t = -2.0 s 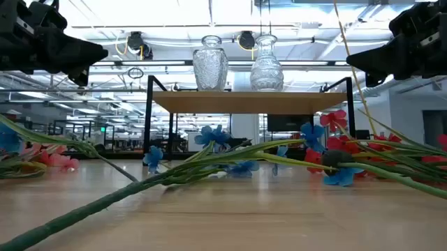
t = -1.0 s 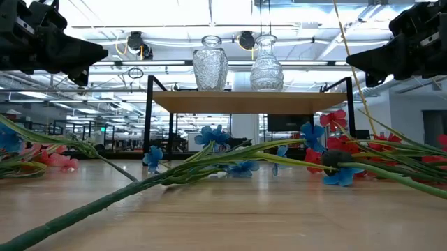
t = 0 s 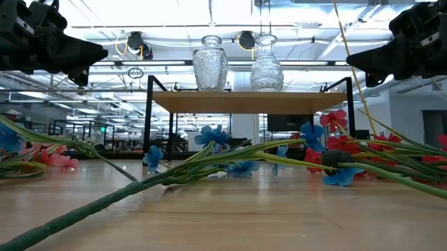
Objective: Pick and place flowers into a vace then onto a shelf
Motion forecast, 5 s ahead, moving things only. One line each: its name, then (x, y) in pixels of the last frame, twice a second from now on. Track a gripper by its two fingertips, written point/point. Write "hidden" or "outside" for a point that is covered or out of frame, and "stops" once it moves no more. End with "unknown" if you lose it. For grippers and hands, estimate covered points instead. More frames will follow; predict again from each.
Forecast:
robot's right gripper: (349, 71)/(349, 71) (349, 70)/(349, 70) (349, 33)/(349, 33) (342, 58)/(342, 58) (335, 88)/(335, 91) (332, 12)/(323, 34) (324, 1)/(315, 23) (325, 13)/(327, 43) (434, 26)/outside outside outside

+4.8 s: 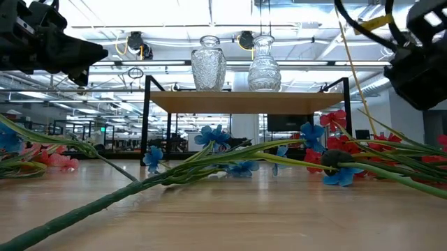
red flower bunch: (388, 153) (386, 153) (382, 155) (355, 151) (333, 133) (332, 93) (343, 42) (316, 19) (278, 3) (270, 5) (265, 7)
dark round bud on green stem: (377, 171) (377, 171) (376, 172) (360, 172) (356, 168) stops
robot's right gripper: outside outside outside outside (434, 137)/(434, 137) (409, 103)/(409, 103) (341, 36)/(341, 36) outside outside outside outside

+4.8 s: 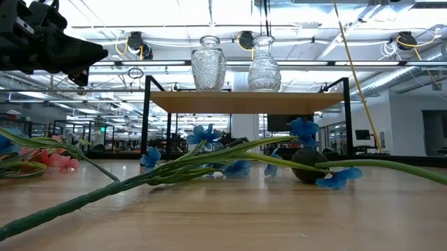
red flower bunch: (265, 6) (265, 8) (264, 11) (263, 14) (264, 19) (264, 23) (263, 27) stops
robot's right gripper: outside outside outside (266, 3)/(267, 3) (267, 7)/(269, 9) (267, 17)/(275, 20) (268, 28)/(278, 32) (271, 30)/(282, 32) (277, 24)/(287, 26) (277, 18)/(281, 33) (319, 27)/(321, 58)

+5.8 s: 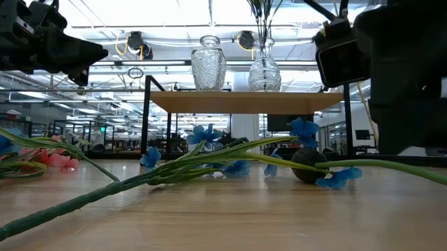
dark round bud on green stem: (356, 167) (356, 167) (355, 160) (337, 113) (316, 74) (272, 38) (233, 15) (218, 7) (214, 5) stops
blue flower bunch: (196, 168) (196, 168) (196, 168) (185, 165) stops
robot's right gripper: (372, 83)/(381, 124) (369, 109)/(380, 153) (351, 113)/(357, 143) (321, 92)/(322, 93) outside outside outside outside outside outside outside

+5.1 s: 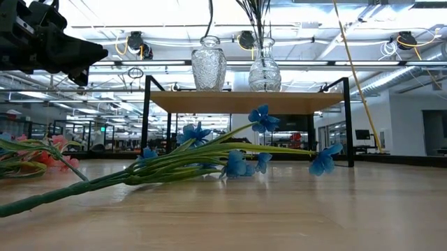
dark round bud on green stem: (211, 3) (213, 3) (214, 6) (207, 8) (203, 9) (203, 10) (203, 11) (203, 11) (198, 16) stops
robot's right gripper: outside outside outside outside outside outside (204, 7)/(208, 10) outside (209, 15)/(214, 17) (212, 25)/(217, 27) (214, 32)/(218, 34)

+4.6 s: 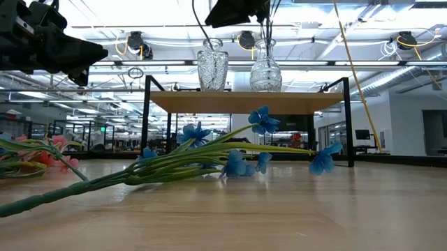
red flower bunch: (267, 29) (265, 29) (263, 29) stops
dark round bud on green stem: (196, 17) (196, 17) (211, 17) (213, 17) stops
robot's right gripper: (213, 26)/(218, 29) (216, 34)/(219, 36) (230, 51)/(232, 51) (240, 59)/(241, 58) (251, 63)/(251, 63) (259, 47)/(259, 46) (263, 30)/(263, 31) (271, 15)/(270, 20) (271, 20)/(268, 32) outside/(258, 13) (259, 22)/(262, 37)

